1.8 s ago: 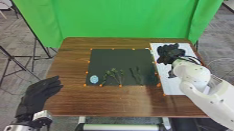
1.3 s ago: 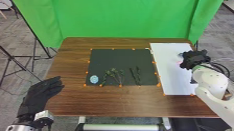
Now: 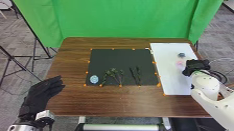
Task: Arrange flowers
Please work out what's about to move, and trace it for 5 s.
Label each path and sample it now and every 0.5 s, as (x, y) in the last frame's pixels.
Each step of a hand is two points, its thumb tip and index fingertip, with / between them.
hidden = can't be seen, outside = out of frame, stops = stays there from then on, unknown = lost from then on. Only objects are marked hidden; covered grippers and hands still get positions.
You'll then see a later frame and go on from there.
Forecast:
small white flower: hidden hidden hidden hidden hidden hidden (102, 65) (102, 67) (104, 68) stops
left hand: (60, 90)/(65, 86) (60, 90)/(65, 86) (58, 91)/(64, 86) (58, 91)/(63, 86) (58, 91)/(64, 86) (60, 87)/(65, 82) (61, 84)/(66, 79) (61, 83)/(67, 78) (61, 84)/(67, 79) (60, 87)/(66, 82) (60, 90)/(65, 85)
right hand: (183, 73)/(187, 67) (184, 72)/(186, 66) (179, 64)/(182, 58) (151, 58)/(153, 51) (115, 56)/(114, 48) (102, 66)/(102, 59) (101, 66)/(100, 61) (102, 68)/(101, 62) (109, 68)/(108, 60) (122, 64)/(123, 55) (136, 61)/(138, 51)

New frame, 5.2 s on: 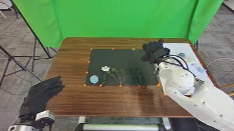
light blue flower: (201, 70) hidden hidden hidden hidden hidden hidden (160, 43) (139, 47) (117, 51) hidden
right hand: (142, 60)/(144, 49) (175, 62)/(180, 53) (189, 67)/(195, 59) (193, 71)/(199, 63) (195, 72)/(200, 66) (192, 68)/(197, 62) (190, 63)/(194, 57) (169, 52)/(171, 45) (138, 51)/(138, 44) (116, 57)/(115, 50) (114, 63)/(113, 56)

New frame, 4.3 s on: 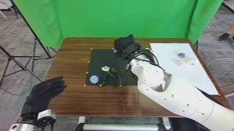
light blue flower: (117, 51) hidden hidden hidden hidden hidden (112, 71) stops
left hand: (61, 91)/(67, 86) (62, 89)/(68, 84) (63, 88)/(69, 83) (64, 87)/(70, 82) (64, 87)/(70, 82) (64, 88)/(70, 83) (63, 89)/(69, 85) (63, 90)/(68, 85) (63, 89)/(69, 85) stops
right hand: (117, 54)/(116, 47) (115, 60)/(114, 53) (112, 66)/(111, 60) (110, 71)/(109, 64) (110, 72)/(108, 65) (108, 71)/(107, 63) (118, 63)/(118, 52) (149, 55)/(151, 45) (169, 61)/(172, 53) (175, 64)/(178, 57) (175, 64)/(178, 59)

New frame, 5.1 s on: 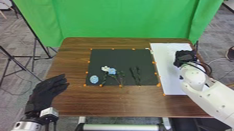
pink flower: hidden hidden hidden (121, 56) hidden hidden (120, 67) (119, 68) stops
right hand: (175, 64)/(178, 60) (172, 56)/(175, 50) (140, 52)/(140, 45) (119, 63)/(119, 56) (118, 70)/(118, 63) (121, 71)/(120, 63) (120, 70)/(119, 64) (119, 71)/(119, 64) (118, 71)/(119, 61) (123, 60)/(125, 49) (148, 56)/(151, 46)

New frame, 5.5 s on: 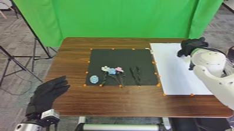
large white fan-shaped flower: (190, 61) (190, 61) (190, 61) (190, 61) (190, 61) (190, 61) (180, 59) (157, 54) (135, 50) (134, 58) (134, 63)
right hand: (178, 55)/(182, 45) (185, 61)/(189, 52) (189, 63)/(194, 55) (188, 65)/(191, 57) (189, 65)/(191, 58) (191, 64)/(193, 58) (181, 61)/(183, 55) (159, 57)/(159, 50) (136, 52)/(135, 45) (135, 61)/(134, 54) (135, 66)/(134, 58)

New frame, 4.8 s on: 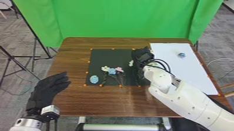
right hand: (135, 66)/(134, 59) (134, 65)/(133, 58) (134, 67)/(133, 60) (138, 62)/(141, 51) (165, 53)/(170, 42) (171, 58)/(175, 49) (172, 58)/(177, 49) (174, 61)/(178, 52) (174, 62)/(179, 54) (174, 58)/(179, 50) (178, 59)/(184, 50)

